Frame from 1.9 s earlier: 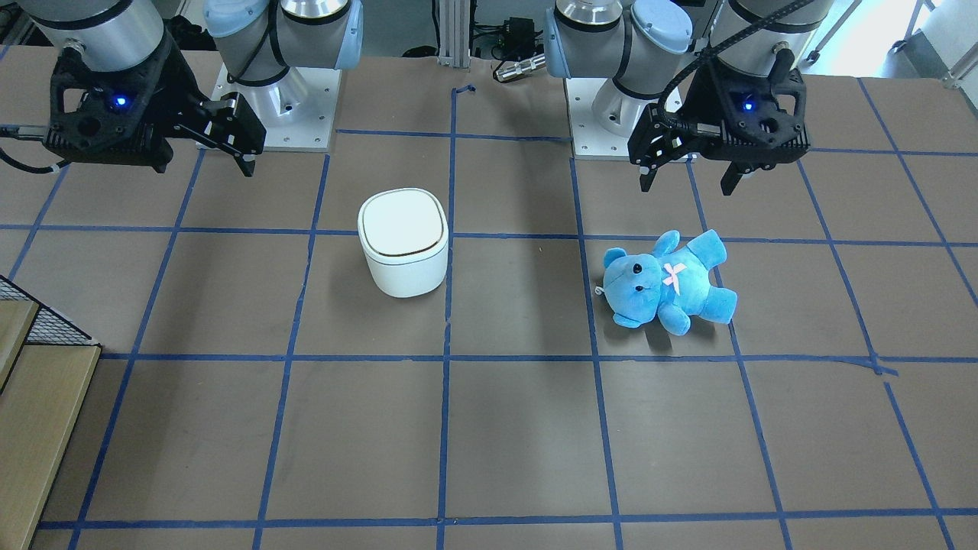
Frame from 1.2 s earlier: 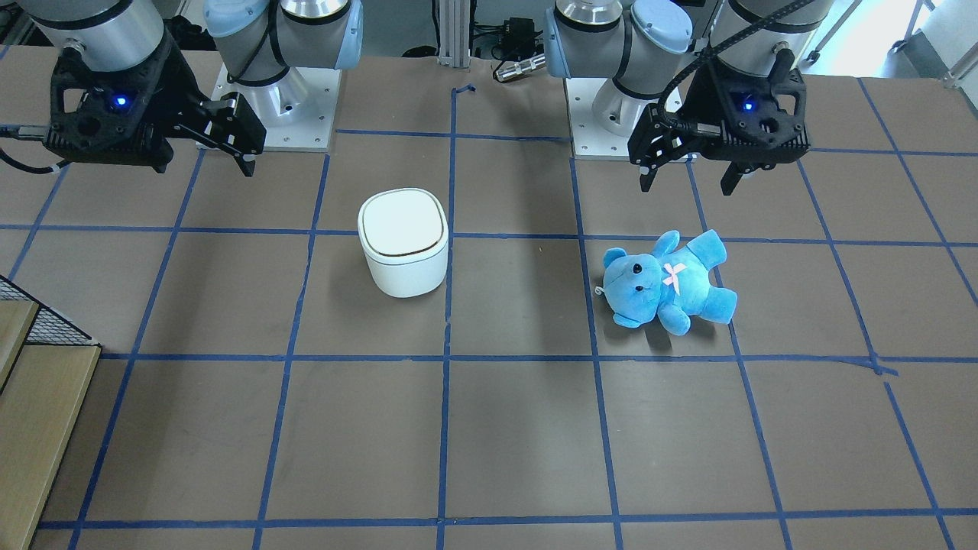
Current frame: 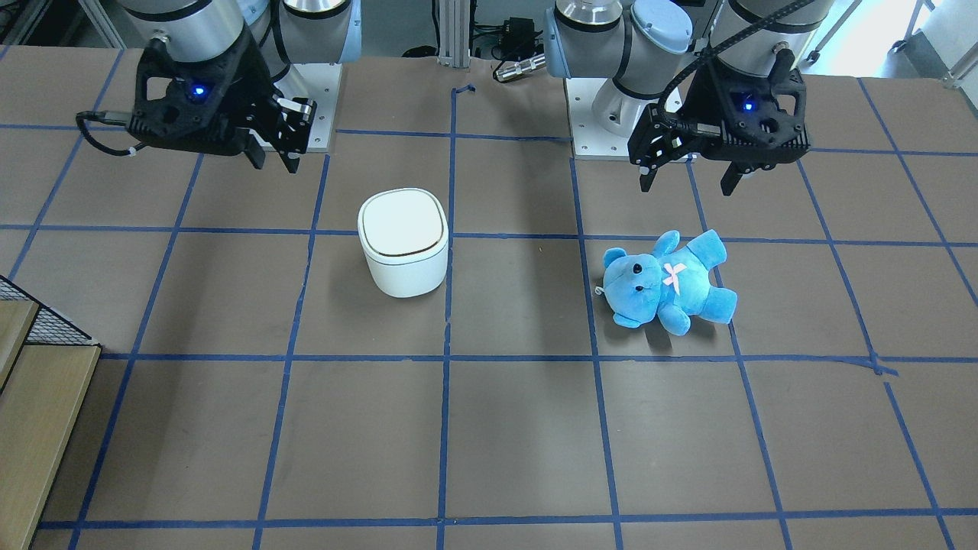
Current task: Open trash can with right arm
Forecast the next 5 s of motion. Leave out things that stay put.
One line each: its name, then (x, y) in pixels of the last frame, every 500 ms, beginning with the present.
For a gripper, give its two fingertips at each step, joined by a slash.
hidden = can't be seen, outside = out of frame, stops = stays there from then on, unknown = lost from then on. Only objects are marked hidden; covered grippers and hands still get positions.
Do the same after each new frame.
robot's right gripper: (294, 166)/(262, 162) (334, 158)/(333, 158) (366, 170)/(366, 170) (374, 195)/(374, 195) (377, 210)/(377, 210) (378, 207)/(378, 207) (394, 207)/(394, 206) (394, 210)/(393, 210) (390, 214)/(390, 214) stops

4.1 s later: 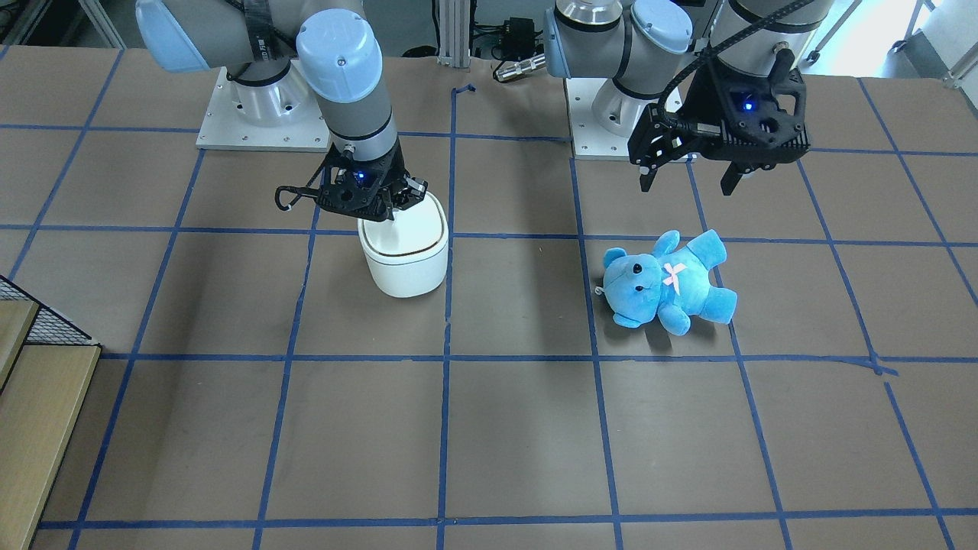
robot's right gripper: (389, 214)/(388, 214) (386, 216)/(386, 216) (383, 218)/(383, 218) (382, 218)/(382, 218) (379, 203)/(379, 203) (367, 172)/(366, 172) (330, 169)/(328, 168) (259, 184)/(219, 180) (244, 182)/(158, 189) (261, 182)/(178, 194) (242, 185)/(156, 190)

